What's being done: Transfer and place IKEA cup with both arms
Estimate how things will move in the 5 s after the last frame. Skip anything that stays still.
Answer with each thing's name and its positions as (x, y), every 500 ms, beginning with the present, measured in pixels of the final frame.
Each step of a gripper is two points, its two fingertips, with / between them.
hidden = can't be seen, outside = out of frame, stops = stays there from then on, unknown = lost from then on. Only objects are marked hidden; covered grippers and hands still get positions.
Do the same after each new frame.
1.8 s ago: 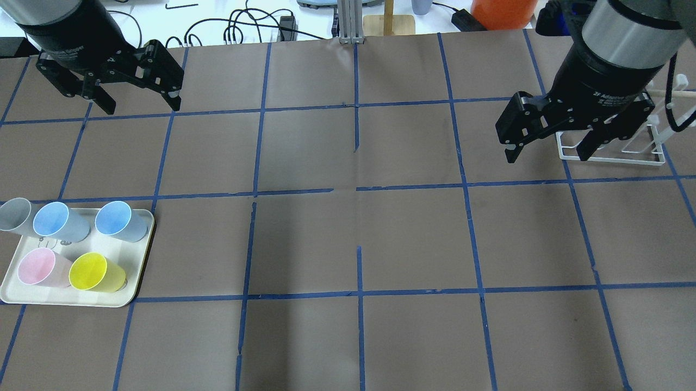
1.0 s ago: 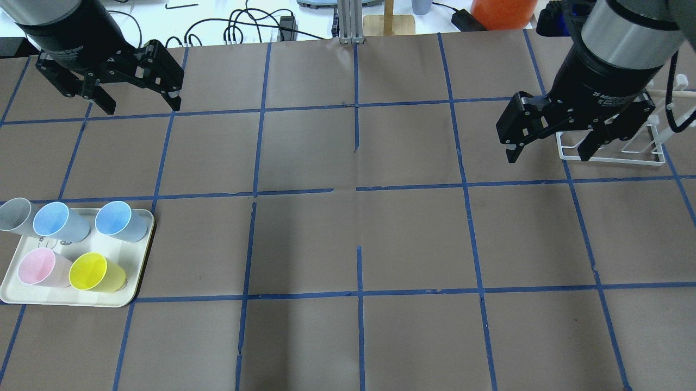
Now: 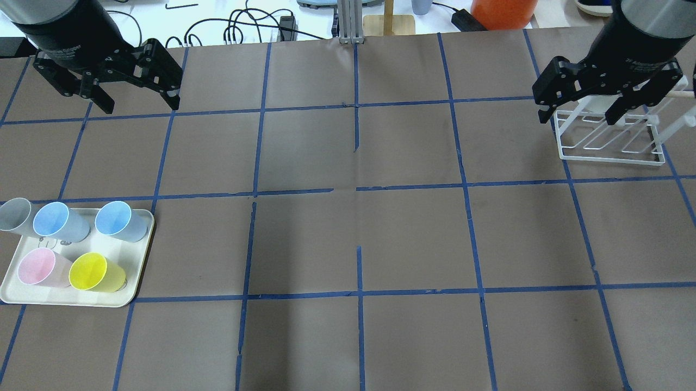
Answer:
robot's right gripper: (545, 118)/(606, 120) (588, 84)/(644, 81) (596, 57)/(649, 53) (601, 56)/(648, 52) (607, 66)/(651, 63) (606, 61)/(648, 58) (600, 67)/(641, 64) (595, 76)/(635, 74) (591, 82)/(631, 80) stops

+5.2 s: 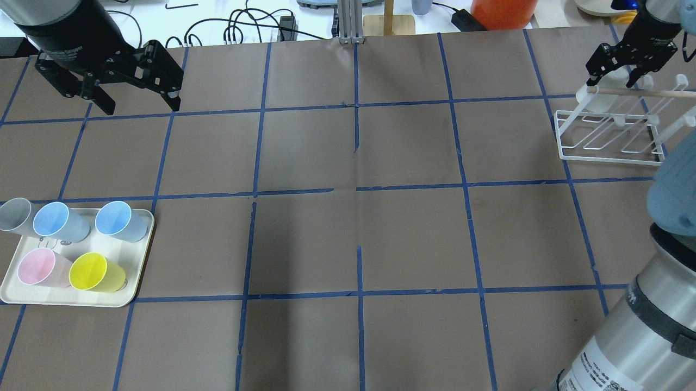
white plastic cup: (602, 89) (602, 88) (602, 87) (605, 82) (618, 72) (627, 65) (627, 56) (580, 45) (487, 38) (399, 38) (338, 23)
robot's left gripper: (116, 110)/(176, 106) (115, 110)/(175, 106) (115, 110)/(175, 106) (114, 109)/(175, 105) (114, 109)/(174, 105) (114, 108)/(174, 104) (112, 105)/(173, 100) (109, 101)/(168, 93) (112, 89)/(160, 69) (140, 77)/(168, 44) (168, 58)/(188, 32)
robot's right gripper: (592, 86)/(627, 84) (595, 85)/(624, 84) (597, 84)/(625, 82) (601, 79)/(630, 77) (615, 68)/(645, 66) (624, 62)/(656, 60) (631, 52)/(664, 50) (578, 40)/(609, 40) (488, 27)/(512, 44) (400, 21)/(426, 53) outside/(364, 40)

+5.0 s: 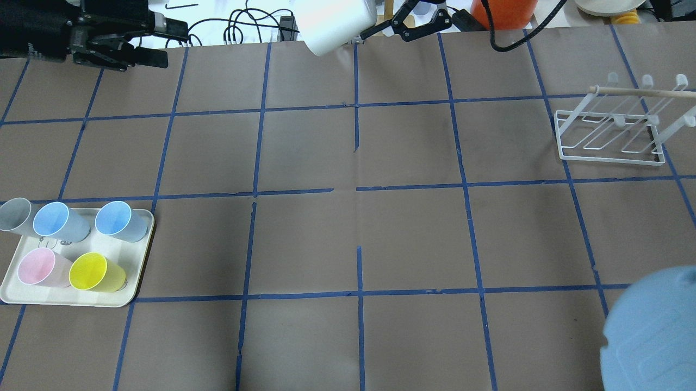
white plastic cup: (335, 23) (311, 18) (297, 18) (284, 18) (275, 20) (267, 23) (266, 23) (262, 22) (263, 23) (263, 24) (246, 42)
robot's left gripper: (170, 59)/(189, 33) (197, 53)/(208, 32) (214, 39)/(214, 20) (228, 37)/(225, 21) (243, 36)/(240, 22) (243, 29)/(240, 15) (252, 26)/(252, 16) (260, 21)/(260, 18) (261, 20)/(261, 19) (259, 14)/(259, 14) (250, 27)/(250, 26)
robot's right gripper: outside/(361, 39) outside/(320, 34) outside/(315, 37) outside/(305, 35) outside/(287, 40) outside/(286, 41) outside/(285, 41) outside/(285, 41) outside/(285, 41) outside/(298, 49) outside/(338, 50)

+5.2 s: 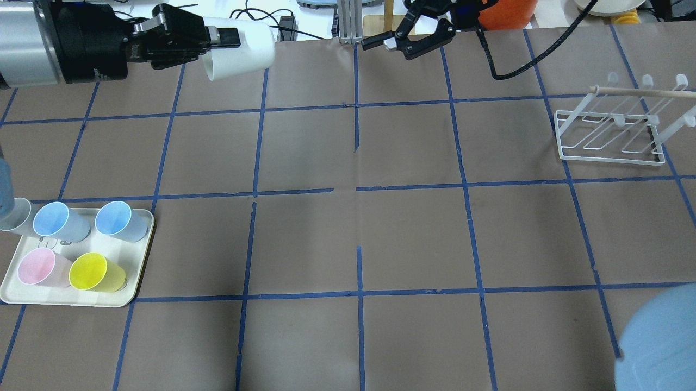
white plastic cup: (239, 49) (174, 100) (80, 154) (24, 180) hidden hidden hidden (2, 264) (5, 264) stops
robot's left gripper: (239, 39)/(240, 38) (188, 89)/(189, 89) (93, 147)/(95, 146) outside outside outside outside outside (1, 265)/(3, 265) (4, 266)/(10, 267) outside/(1, 260)
robot's right gripper: outside/(362, 47) (444, 28)/(478, 85) (499, 70)/(551, 103) (503, 90)/(566, 107) (501, 125)/(564, 138) (496, 146)/(557, 159) (490, 133)/(549, 146) (474, 143)/(532, 159) (484, 149)/(543, 163) stops

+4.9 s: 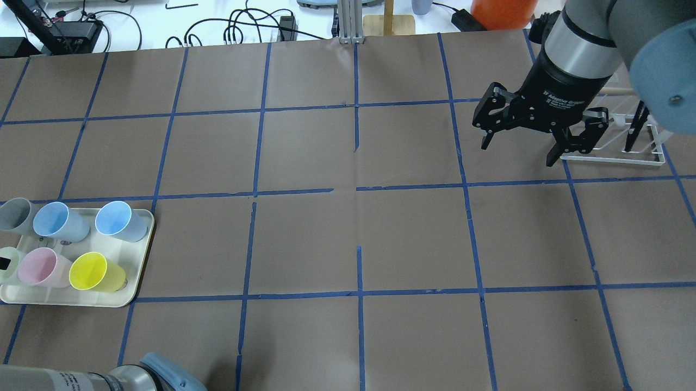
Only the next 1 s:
robot's left gripper: outside/(7, 264) outside/(7, 217) (67, 153)/(112, 153)

